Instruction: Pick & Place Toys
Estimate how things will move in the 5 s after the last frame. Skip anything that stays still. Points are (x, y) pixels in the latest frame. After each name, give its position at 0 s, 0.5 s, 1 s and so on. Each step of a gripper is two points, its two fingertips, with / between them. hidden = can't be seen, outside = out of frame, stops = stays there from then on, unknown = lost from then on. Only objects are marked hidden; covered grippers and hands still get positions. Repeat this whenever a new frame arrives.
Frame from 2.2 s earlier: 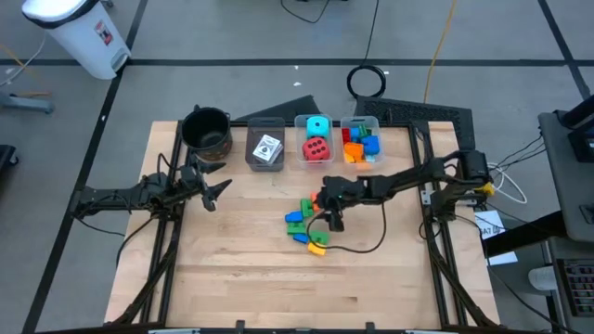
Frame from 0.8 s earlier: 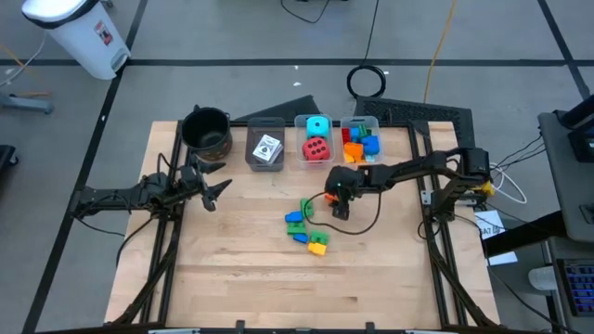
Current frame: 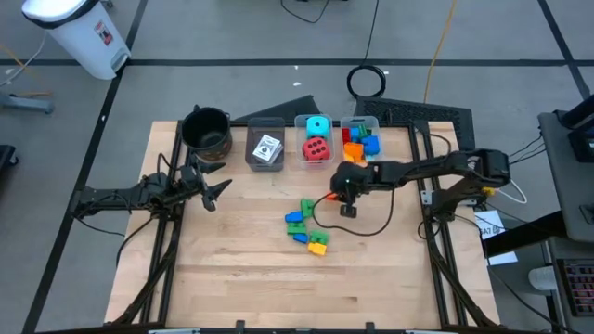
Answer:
red-orange toy block: (334, 196) (347, 172) (359, 148) (363, 149) (363, 154) stops
yellow toy block: (316, 249) (316, 249) (316, 249) (316, 249) (316, 249) (316, 249) (316, 249) (316, 249) (316, 249) (319, 246) (334, 237)
green toy block: (318, 238) (318, 238) (318, 238) (318, 238) (318, 238) (318, 238) (318, 238) (318, 238) (318, 238) (320, 237) (336, 224)
robot's right gripper: (333, 196)/(333, 193) (346, 163)/(347, 160) (362, 142)/(365, 140) (364, 151)/(366, 149) (364, 153)/(367, 147) (359, 151)/(366, 141) (344, 150)/(352, 141) (333, 194)/(332, 181) (320, 244)/(319, 224) (317, 251)/(316, 234) (329, 240)/(330, 223)

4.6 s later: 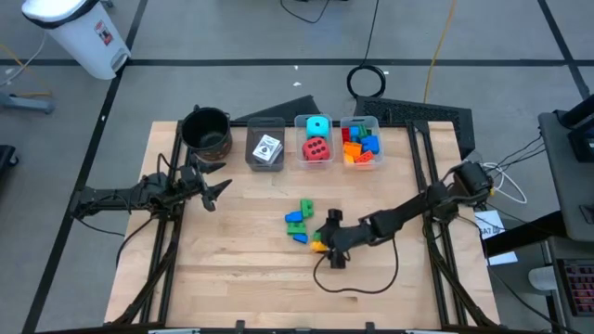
yellow toy block: (319, 246) (338, 235) (338, 235) (336, 235) (332, 235) (332, 235) (332, 236) (332, 237) stops
green toy block: (320, 237) (340, 221) (341, 222) (345, 212) stops
robot's right gripper: (320, 249)/(320, 232) (331, 240)/(332, 223) (341, 244)/(341, 229) (342, 239)/(342, 227) (336, 239)/(335, 227) (335, 237)/(334, 225) (338, 238)/(338, 226) (332, 243)/(331, 228) (330, 247)/(329, 226) (328, 248)/(326, 229) (329, 246)/(326, 233)

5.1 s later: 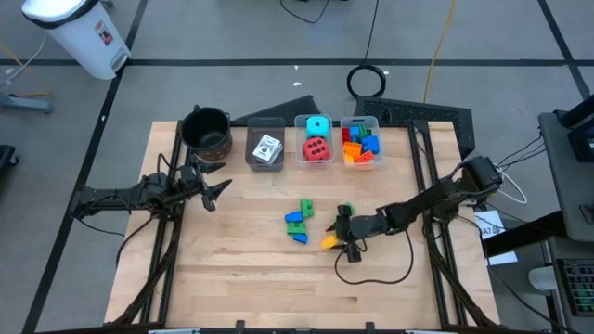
yellow toy block: (329, 241) (323, 229) (324, 229) (325, 229) (323, 225) (341, 188) (364, 143) (364, 140) stops
robot's right gripper: (328, 246)/(326, 232) (326, 238)/(325, 231) (323, 234)/(321, 218) (323, 233)/(320, 220) (321, 229)/(319, 224) (328, 185)/(330, 179) (361, 143)/(366, 141) (363, 133)/(369, 130) (346, 151)/(356, 139) (342, 216)/(342, 199) (349, 221)/(350, 204)

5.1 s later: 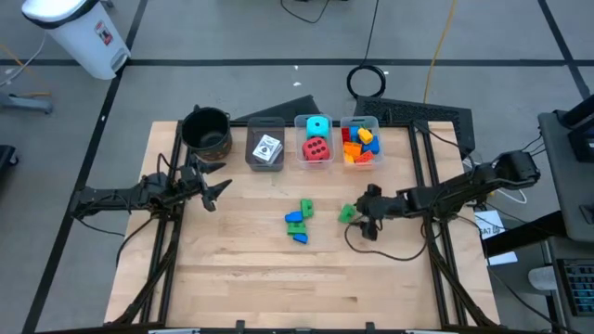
green toy block: (347, 213) (340, 222) (339, 221) (340, 216) (345, 192) (356, 142) (356, 135) (354, 135) stops
robot's right gripper: (350, 221)/(352, 205) (345, 233)/(343, 218) (336, 230)/(334, 216) (335, 219)/(334, 208) (331, 208)/(332, 200) (350, 141)/(355, 136) (350, 131)/(356, 128) (345, 129)/(356, 122) (322, 174)/(327, 161) (312, 216)/(312, 199) (301, 212)/(302, 192)

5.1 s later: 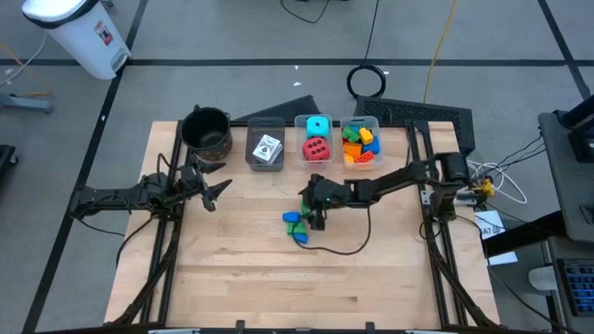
green toy block: (306, 208) (306, 209) (305, 210) (306, 210) (308, 210) (310, 211) (309, 212) (309, 212) (317, 195) (346, 154) (366, 130)
robot's right gripper: (302, 214)/(302, 194) (313, 221)/(313, 203) (309, 218)/(314, 202) (302, 209)/(310, 194) (308, 219)/(312, 202) (310, 218)/(313, 200) (310, 220)/(312, 202) (310, 215)/(311, 206) (315, 204)/(316, 196) (345, 158)/(350, 153) (364, 128)/(371, 125)

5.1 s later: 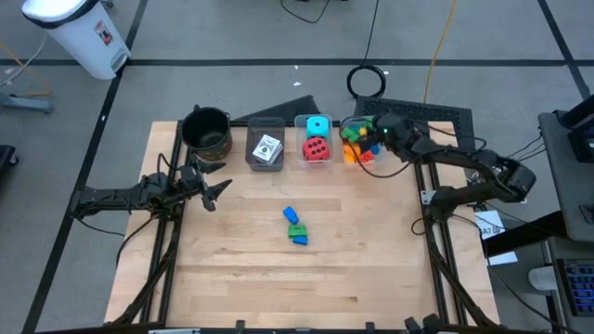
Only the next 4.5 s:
robot's right gripper: (368, 126)/(375, 123) (370, 129)/(376, 126) (363, 135)/(371, 131) (360, 135)/(371, 128) (340, 160)/(347, 148) (335, 201)/(336, 185) (366, 184)/(367, 168) (382, 185)/(383, 169) (388, 182)/(390, 167) (379, 184)/(382, 169)

